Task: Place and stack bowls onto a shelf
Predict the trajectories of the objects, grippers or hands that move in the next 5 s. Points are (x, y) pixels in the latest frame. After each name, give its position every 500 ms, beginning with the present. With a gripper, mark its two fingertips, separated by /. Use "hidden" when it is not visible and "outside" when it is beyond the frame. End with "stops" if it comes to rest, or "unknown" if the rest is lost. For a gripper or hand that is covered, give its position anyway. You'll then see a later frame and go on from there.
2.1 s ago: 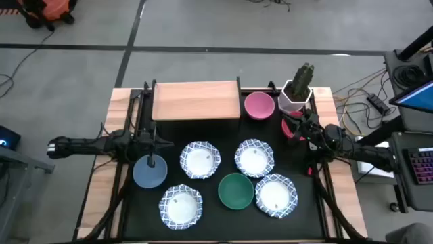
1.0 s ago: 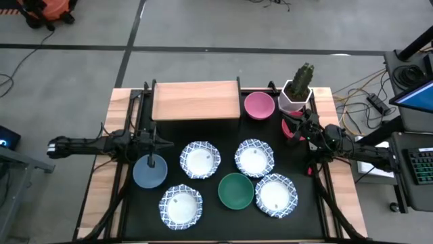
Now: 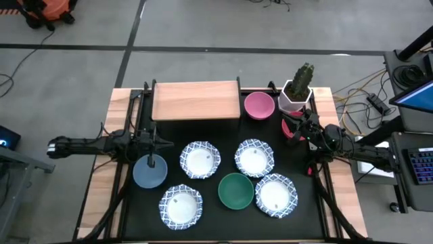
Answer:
left gripper: (174, 144)/(174, 143) (173, 142)/(173, 141) (172, 140)/(172, 139) (169, 136)/(169, 135) (165, 128)/(165, 127) (168, 123)/(168, 122) (180, 123)/(180, 122) (187, 123)/(187, 122) stops
right gripper: (280, 111)/(279, 113) (280, 111)/(279, 113) (281, 114)/(280, 116) (282, 118)/(282, 119) (279, 119)/(278, 120) (269, 123)/(269, 126) (262, 132)/(263, 138) (257, 137)/(258, 147) (259, 137)/(259, 147) (261, 140)/(260, 146) (262, 139)/(262, 142)

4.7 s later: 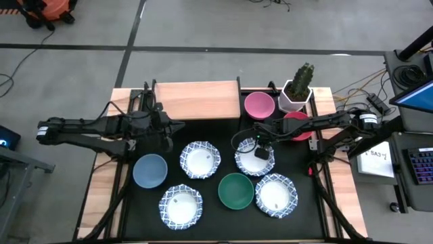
blue patterned paper bowl: (254, 157) (254, 154) (237, 138) (214, 112) (203, 100) (200, 97) (195, 99) (184, 102) (174, 105) (171, 102) (169, 101)
right gripper: (261, 142)/(260, 144) (262, 137)/(262, 139) (250, 123)/(249, 126) (229, 99)/(229, 102) (219, 89)/(218, 92) (217, 89)/(216, 91) (213, 95)/(212, 97) (201, 104)/(200, 107) (191, 113)/(189, 115) (186, 113)/(184, 117) (202, 125)/(203, 134)

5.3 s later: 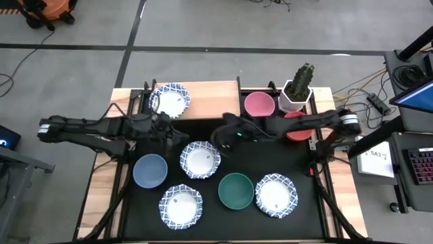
blue bowl: (150, 171) (150, 171) (150, 171) (150, 171) (150, 171) (150, 170) (152, 167) (191, 138) (212, 99) (215, 97) (217, 95)
left gripper: (189, 138)/(189, 136) (187, 168)/(190, 164) (169, 183)/(176, 174) (156, 185)/(164, 174) (153, 185)/(160, 174) (155, 182)/(158, 177) (157, 180)/(159, 177) (188, 155)/(189, 152) (208, 115)/(208, 113) (210, 112)/(210, 109) (211, 108)/(211, 106)
right gripper: (213, 132)/(214, 144) (240, 141)/(240, 147) (248, 144)/(248, 146) (249, 145)/(249, 146) (248, 148)/(248, 149) (248, 149)/(248, 150) (248, 150)/(248, 151) (248, 150)/(248, 151) (251, 150)/(251, 152) stops

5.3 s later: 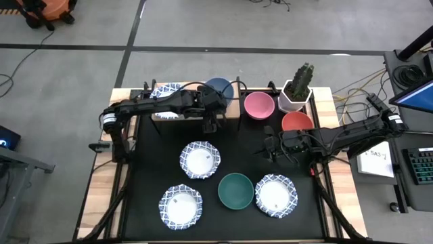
left gripper: (212, 106)/(212, 104) (211, 109)/(210, 102) (211, 112)/(209, 99) (207, 115)/(206, 102) (206, 150)/(205, 140) stops
right gripper: (252, 152)/(252, 154) (252, 152)/(252, 154) (252, 152)/(252, 154) (250, 154)/(250, 155) (251, 145)/(251, 146) (255, 142)/(257, 148) (258, 139)/(263, 149) (278, 129)/(280, 141) (285, 128)/(285, 141) (286, 130)/(284, 139) (285, 131)/(283, 136)

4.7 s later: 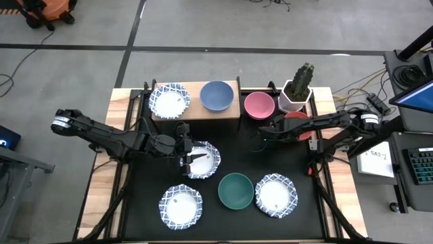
red bowl: (297, 126) (296, 127) (261, 99) (240, 90) (225, 88) (219, 94) (216, 94) stops
left gripper: (206, 154)/(206, 143) (206, 154)/(206, 143) (206, 151)/(205, 142) (204, 145)/(203, 136) (203, 141)/(202, 132) (204, 139)/(202, 131) (204, 140)/(202, 131) (204, 141)/(203, 133) (192, 159)/(193, 148) (186, 162)/(189, 151) (183, 161)/(187, 150)
right gripper: (286, 130)/(283, 138) (285, 132)/(283, 135) (255, 113)/(254, 115) (234, 104)/(232, 107) (220, 98)/(218, 101) (219, 97)/(216, 102) (226, 106)/(224, 111) (241, 128)/(241, 131) (248, 142)/(248, 145) (249, 147)/(249, 148) (248, 148)/(248, 150)

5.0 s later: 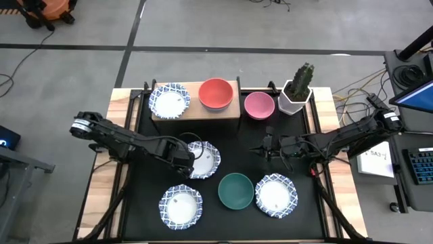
blue patterned paper bowl: (200, 160) (200, 160) (200, 160) (199, 157) (198, 151) (185, 127) (166, 89) (169, 94) (172, 98) (173, 100) (174, 101)
left gripper: (183, 161)/(187, 150) (183, 159)/(188, 149) (184, 156)/(188, 151) (183, 150)/(186, 148) (181, 143)/(183, 141) (169, 121)/(171, 118) (150, 88)/(150, 85) (152, 91)/(152, 88) (154, 93)/(154, 90) (155, 95)/(154, 90) (157, 97)/(153, 90)

